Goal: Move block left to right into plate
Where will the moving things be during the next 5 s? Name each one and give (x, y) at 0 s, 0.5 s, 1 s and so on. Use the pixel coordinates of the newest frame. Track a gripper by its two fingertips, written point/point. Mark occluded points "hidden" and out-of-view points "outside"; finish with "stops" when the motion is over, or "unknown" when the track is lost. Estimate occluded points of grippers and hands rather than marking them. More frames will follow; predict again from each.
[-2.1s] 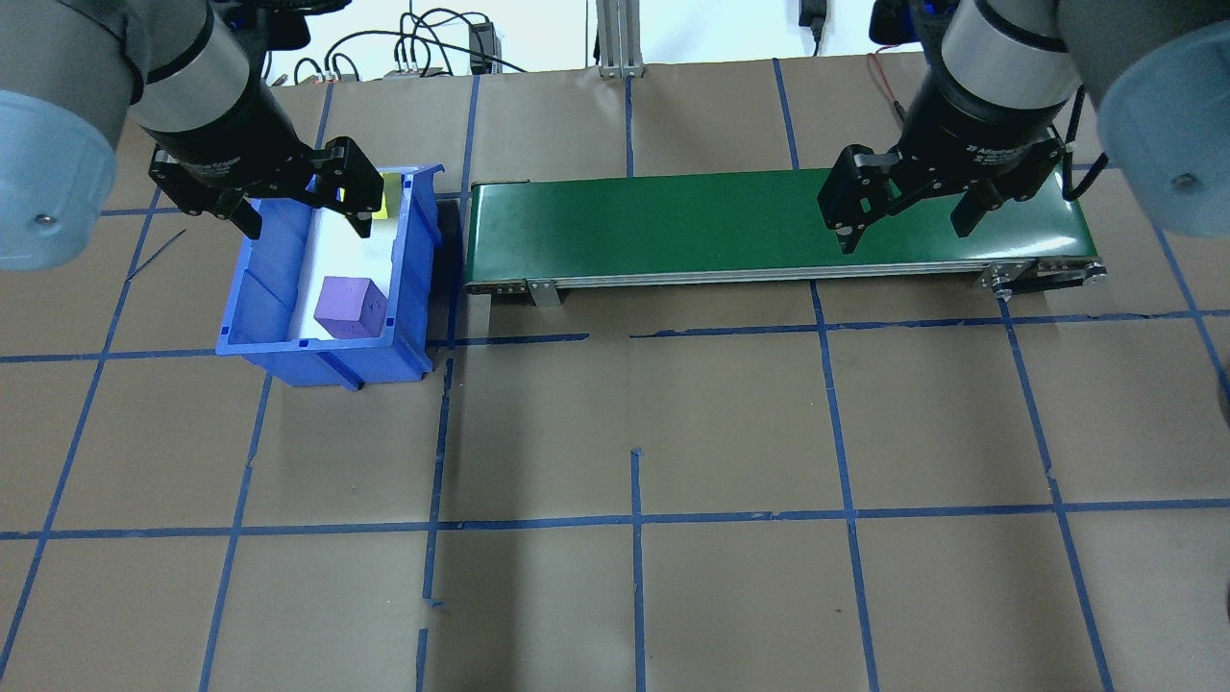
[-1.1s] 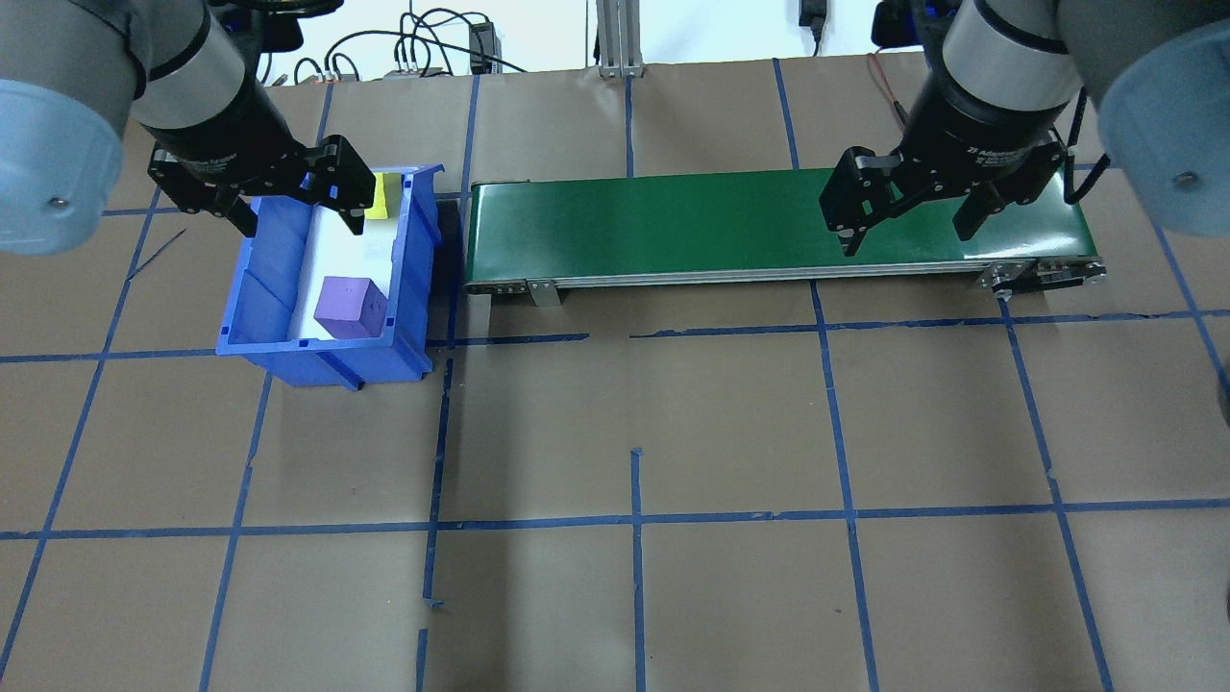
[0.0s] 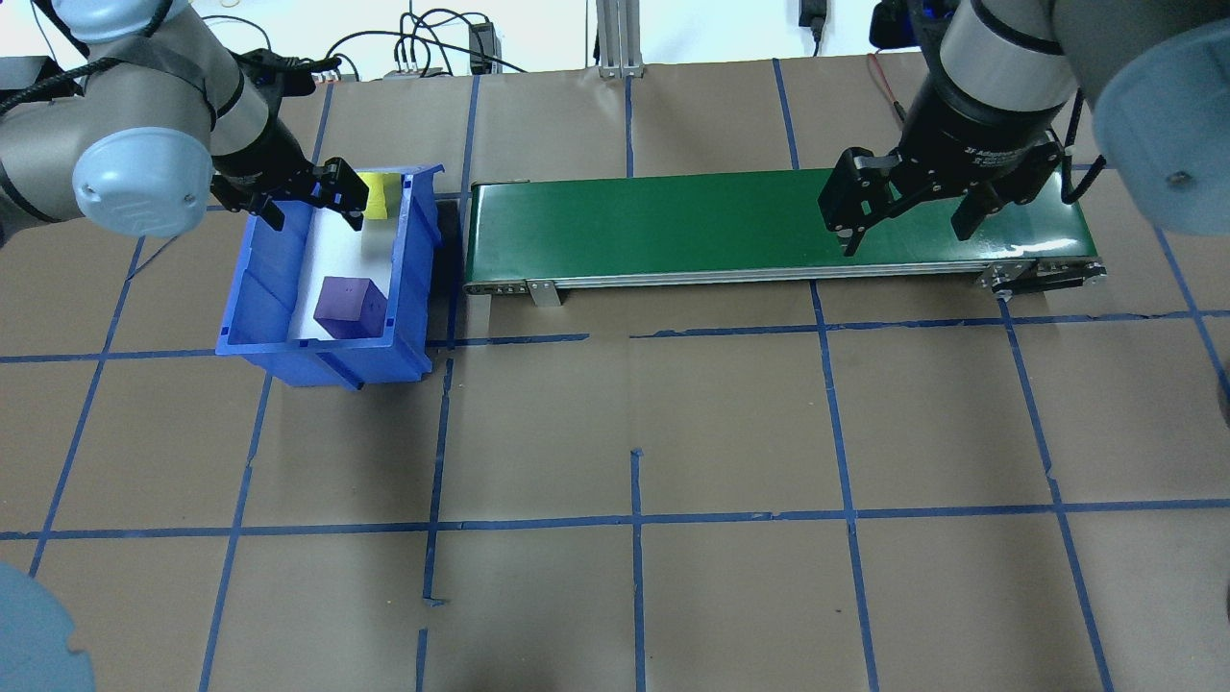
purple block: (350, 308) (350, 308) (350, 308) (355, 310) (345, 284) (315, 226) (354, 139) (461, 165) (515, 201) (555, 213) (581, 211)
yellow block: (371, 194) (371, 194) (372, 194) (372, 207) (367, 223) stops
robot's left gripper: (283, 223)/(357, 223) (303, 260)/(372, 262) (319, 295)/(384, 302) (323, 303)/(383, 311) (335, 299)/(367, 304) (288, 203)/(324, 209) (317, 119)/(357, 122) (447, 150)/(488, 150) (459, 194)/(525, 194) (413, 182)/(484, 184) (296, 150)/(368, 153)
robot's right gripper: (847, 247)/(954, 233) (849, 246)/(956, 233) (847, 246)/(954, 232) (846, 248)/(952, 234) (846, 248)/(952, 234) (846, 249)/(952, 235) (850, 248)/(956, 234) (860, 243)/(966, 231) (894, 234)/(997, 229) (917, 233)/(1015, 233) (964, 231)/(1049, 232)

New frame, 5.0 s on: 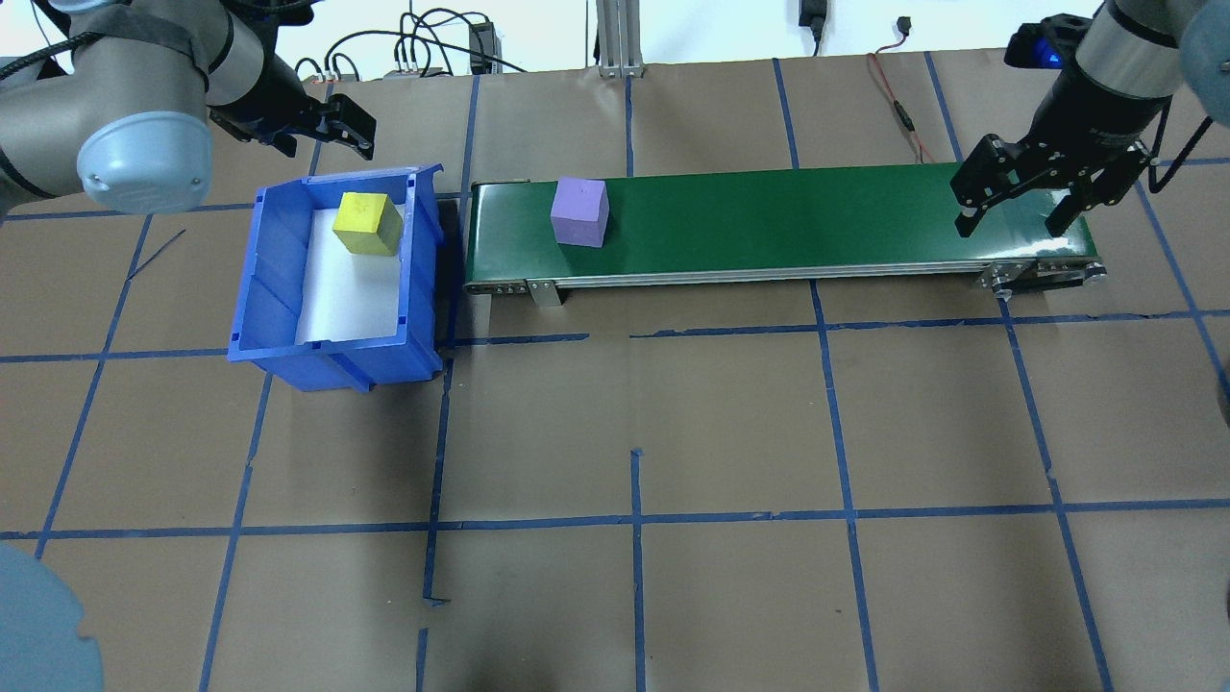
purple block: (580, 211) (604, 210) (632, 209) (656, 208) (682, 207) (707, 206) (731, 205) (756, 204) (781, 203) (805, 202) (830, 202)
yellow block: (367, 223) (367, 223) (367, 223) (367, 223) (359, 210) (376, 174) (430, 150) (519, 184) (600, 194) (623, 192) (647, 192)
robot's left gripper: (297, 150)/(369, 153) (290, 166)/(356, 168) (316, 188)/(377, 187) (336, 214)/(389, 211) (350, 219)/(379, 217) (324, 147)/(356, 146) (427, 144)/(460, 148) (454, 165)/(518, 174) (439, 143)/(505, 153) (283, 121)/(367, 128) (199, 160)/(296, 167)
robot's right gripper: (963, 231)/(1049, 232) (963, 220)/(1030, 220) (932, 220)/(991, 220) (917, 203)/(973, 207) (905, 191)/(961, 203) (903, 190)/(958, 203) (902, 190)/(958, 203) (897, 187)/(953, 203) (887, 181)/(944, 202) (853, 173)/(911, 196) (829, 168)/(888, 195)

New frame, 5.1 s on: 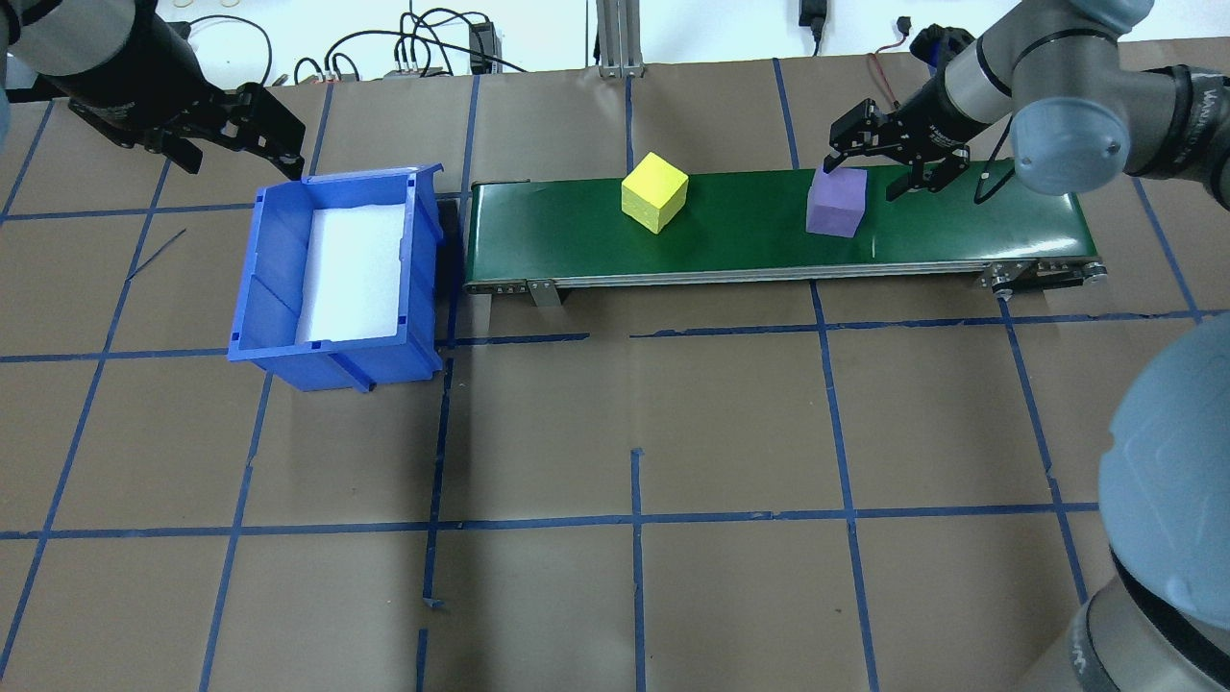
purple block: (836, 202) (857, 200) (892, 202) (927, 199) (1051, 197) hidden hidden hidden hidden hidden hidden
yellow block: (653, 192) (676, 191) (699, 190) (724, 189) (747, 188) (772, 187) (797, 186) (822, 185) (847, 185) (873, 183) (899, 183)
robot's left gripper: (199, 164)/(295, 171) (203, 168)/(298, 175) (194, 173)/(290, 181) (196, 180)/(292, 187) (195, 182)/(291, 190) (192, 181)/(289, 188) (195, 186)/(291, 193) (222, 208)/(323, 202) (252, 225)/(352, 212) stops
robot's right gripper: (826, 169)/(885, 195) (823, 173)/(882, 200) (866, 196)/(910, 208) (907, 200)/(934, 204) (1000, 188)/(1031, 187) (1214, 239)/outside outside outside outside (1090, 238)/(1166, 243) (956, 182)/(1026, 207)

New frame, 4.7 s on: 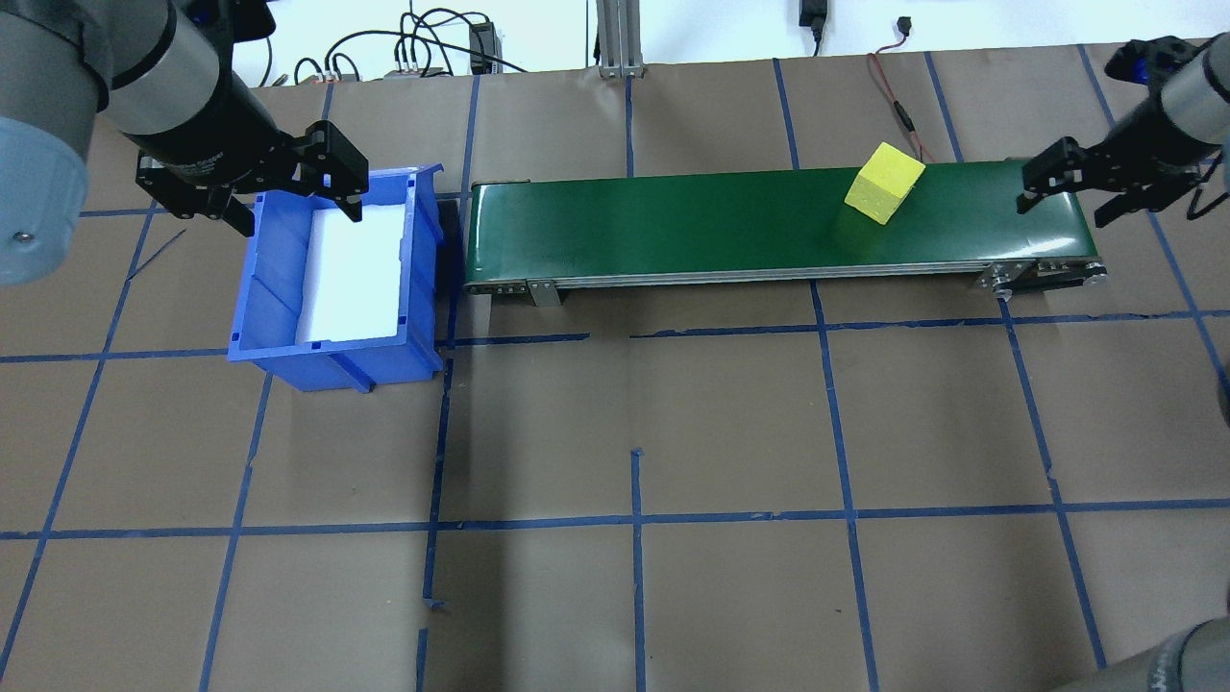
yellow block: (884, 183) (909, 183) (934, 181) (949, 179) (1017, 208) (1153, 350) hidden hidden hidden hidden hidden
robot's right gripper: (1023, 209)/(1096, 222) (928, 170)/(993, 203) (910, 155)/(964, 190) (929, 176)/(952, 188) (991, 203)/(1019, 206) (1144, 355)/(1178, 355) outside outside outside outside (1223, 447)/outside

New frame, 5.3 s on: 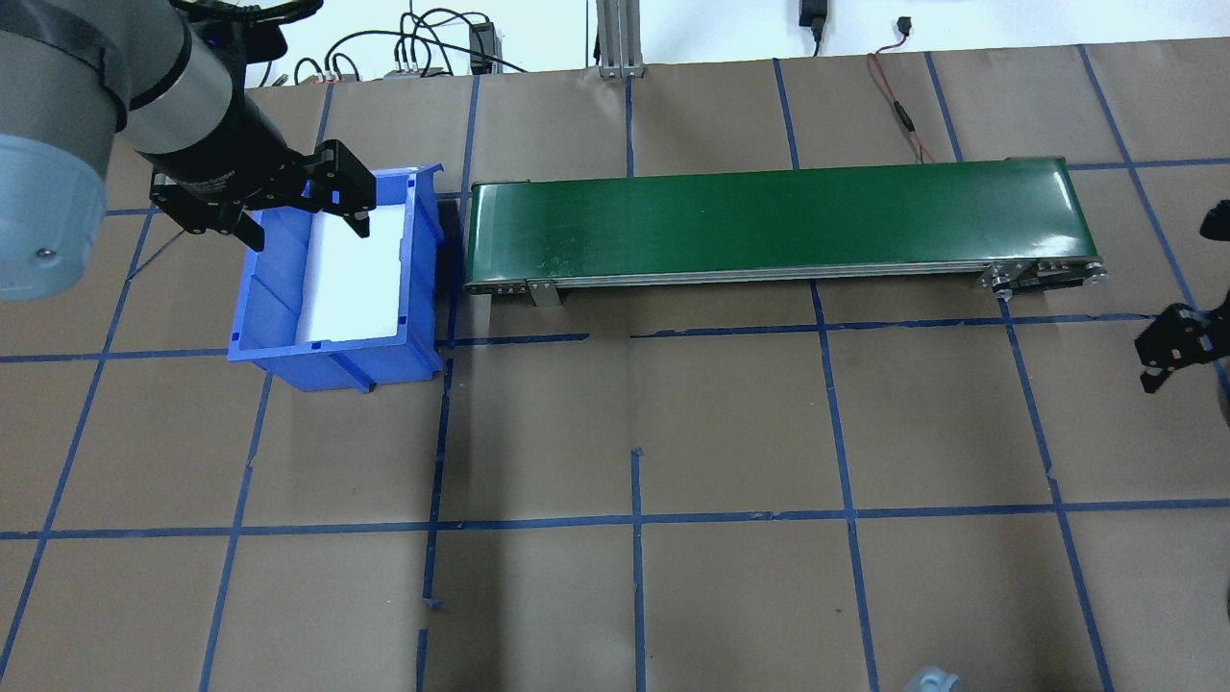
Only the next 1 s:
robot's right gripper: (1150, 390)/outside (990, 321)/(1094, 330) (888, 246)/(1008, 247)

